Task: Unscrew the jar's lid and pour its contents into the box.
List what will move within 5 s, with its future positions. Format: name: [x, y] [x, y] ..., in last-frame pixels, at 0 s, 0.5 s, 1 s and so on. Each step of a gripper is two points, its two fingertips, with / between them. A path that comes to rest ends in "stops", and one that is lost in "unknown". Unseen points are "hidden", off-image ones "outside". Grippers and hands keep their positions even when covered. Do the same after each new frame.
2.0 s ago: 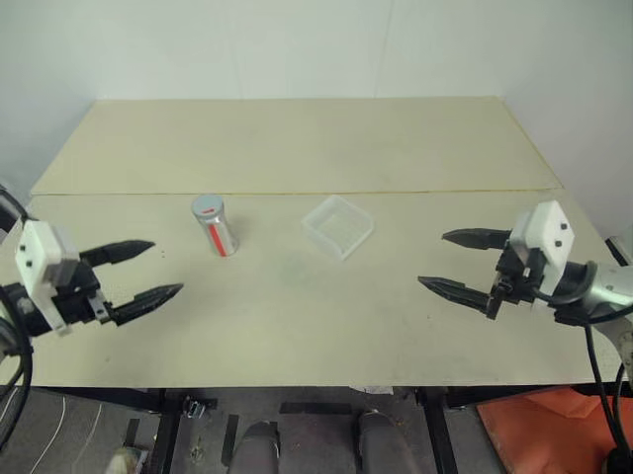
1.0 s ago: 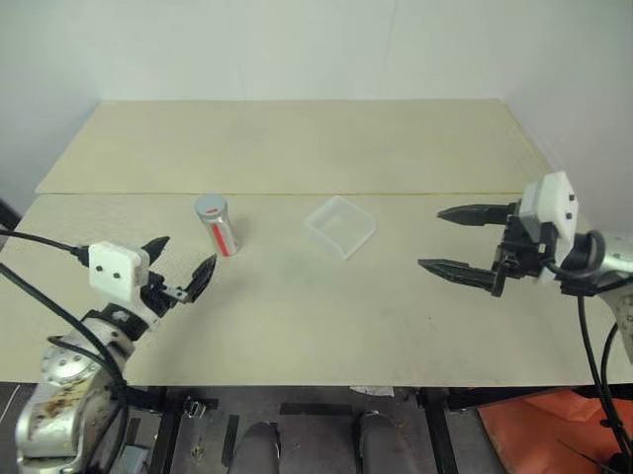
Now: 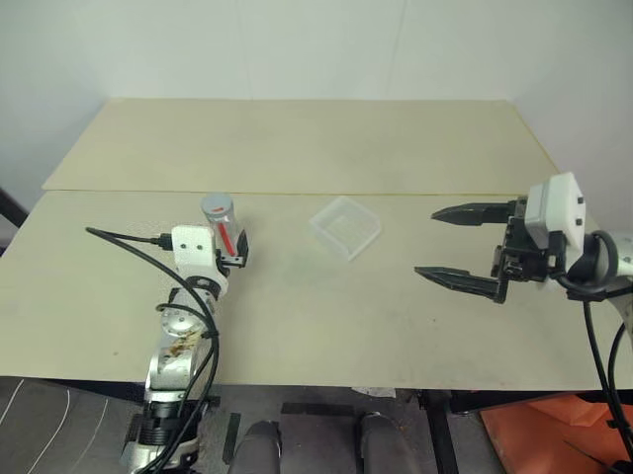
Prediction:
silver jar with red stripe: [224, 227] [226, 227] [226, 227] [226, 227] [231, 225] [242, 197] [275, 200] [310, 221] [308, 220] [298, 254] [295, 250]
grey lid with red mark: [217, 206] [220, 205] [220, 205] [220, 205] [227, 203] [236, 172] [270, 169] [309, 190] [307, 189] [296, 222] [293, 219]
left gripper: [244, 229]/[197, 228] [252, 222]/[206, 223] [255, 217]/[211, 218] [254, 213]/[211, 214] [246, 211]/[218, 212] [260, 190]/[235, 184] [298, 202]/[281, 184] [330, 232]/[322, 205] [328, 231]/[320, 204] [318, 274]/[315, 238] [316, 268]/[312, 233]
right gripper: [413, 269]/[430, 217] [414, 270]/[430, 217] [414, 270]/[430, 217] [413, 273]/[429, 220] [412, 273]/[428, 219] [399, 254]/[419, 200] [354, 212]/[378, 163] [293, 195]/[319, 152] [282, 201]/[298, 171] [286, 249]/[266, 202] [288, 244]/[270, 185]

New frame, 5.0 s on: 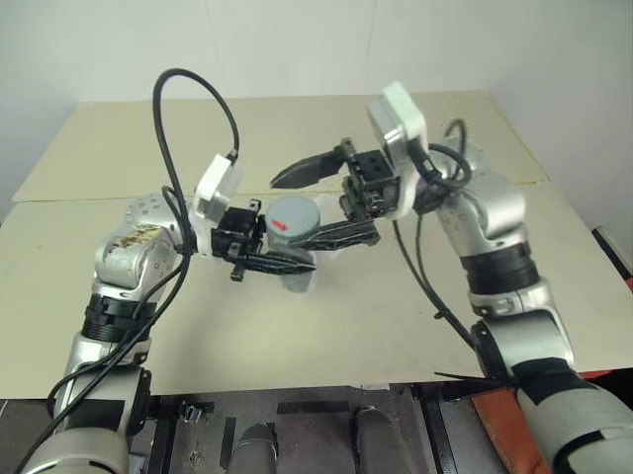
silver jar with red stripe: [295, 250] [290, 224] [305, 221] [305, 223] [285, 223] [279, 222] [286, 220] [292, 219] [289, 219] stops
grey lid with red mark: [293, 219] [288, 195] [304, 191] [305, 193] [283, 193] [275, 191] [283, 188] [290, 186] [286, 188] [284, 190] [287, 194]
left gripper: [316, 268]/[312, 233] [312, 234]/[306, 207] [326, 233]/[319, 205] [327, 235]/[320, 207] [307, 235]/[301, 207] [302, 233]/[295, 205] [309, 231]/[301, 203] [316, 229]/[307, 202] [312, 230]/[303, 203] stops
right gripper: [288, 244]/[270, 185] [315, 206]/[336, 159] [260, 202]/[289, 156] [262, 201]/[289, 158] [285, 197]/[312, 157] [302, 185]/[330, 148] [281, 191]/[310, 151] [261, 196]/[290, 154] [267, 201]/[294, 158] [277, 205]/[302, 160] [270, 210]/[295, 164]

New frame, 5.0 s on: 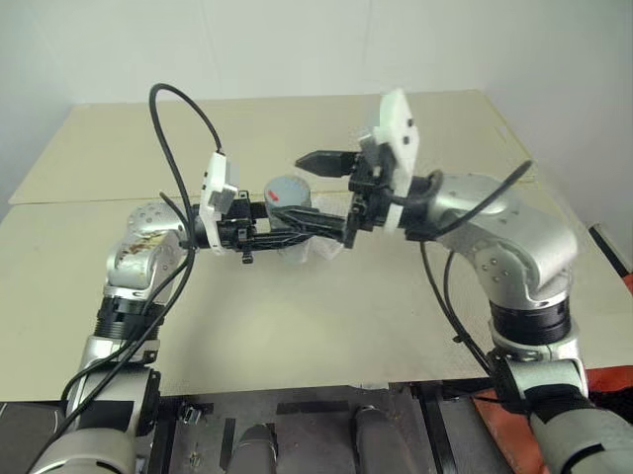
silver jar with red stripe: [290, 224] [290, 224] [290, 225] [266, 214] [243, 192] [258, 162] [309, 149] [341, 161] [320, 151] [267, 153] [289, 163]
grey lid with red mark: [287, 194] [287, 194] [287, 192] [371, 171] [392, 255] [394, 261] [404, 262] [405, 262] [406, 261] [400, 260] [399, 260]
left gripper: [314, 234]/[305, 207] [314, 235]/[305, 207] [313, 238]/[305, 210] [290, 225]/[279, 200] [269, 198]/[252, 179] [281, 164]/[261, 156] [328, 139]/[318, 147] [361, 156]/[350, 160] [338, 144]/[325, 147] [281, 152]/[259, 147] [305, 161]/[287, 160]
right gripper: [270, 210]/[295, 164] [256, 211]/[282, 167] [261, 201]/[278, 172] [344, 175]/[364, 156] [373, 248]/[397, 236] [374, 245]/[404, 224] [368, 242]/[393, 214] [370, 238]/[397, 209] stops

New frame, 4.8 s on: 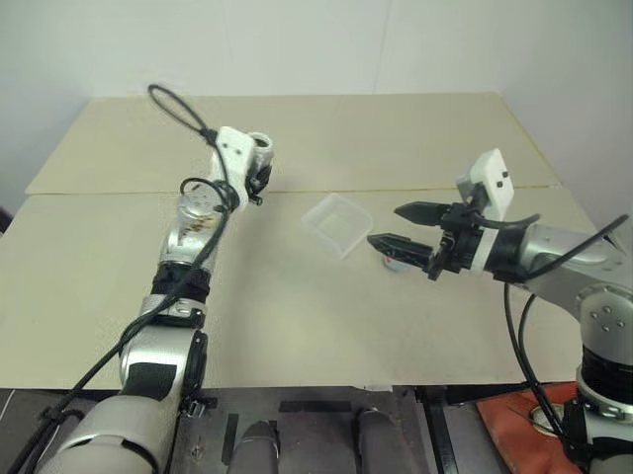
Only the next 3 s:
silver jar with red stripe: [257, 164] [336, 162] [343, 165] [304, 175] [253, 185] [249, 201] [252, 211]
left gripper: [271, 163]/[247, 159] [357, 158]/[346, 161] [364, 162]/[353, 165] [324, 171]/[308, 170] [273, 181]/[251, 175] [260, 208]/[232, 196] [250, 238]/[218, 219]
right gripper: [366, 237]/[394, 210] [366, 235]/[394, 206] [373, 230]/[403, 203] [375, 230]/[405, 203] [376, 231]/[405, 203] [377, 235]/[404, 207] [378, 241]/[405, 212]

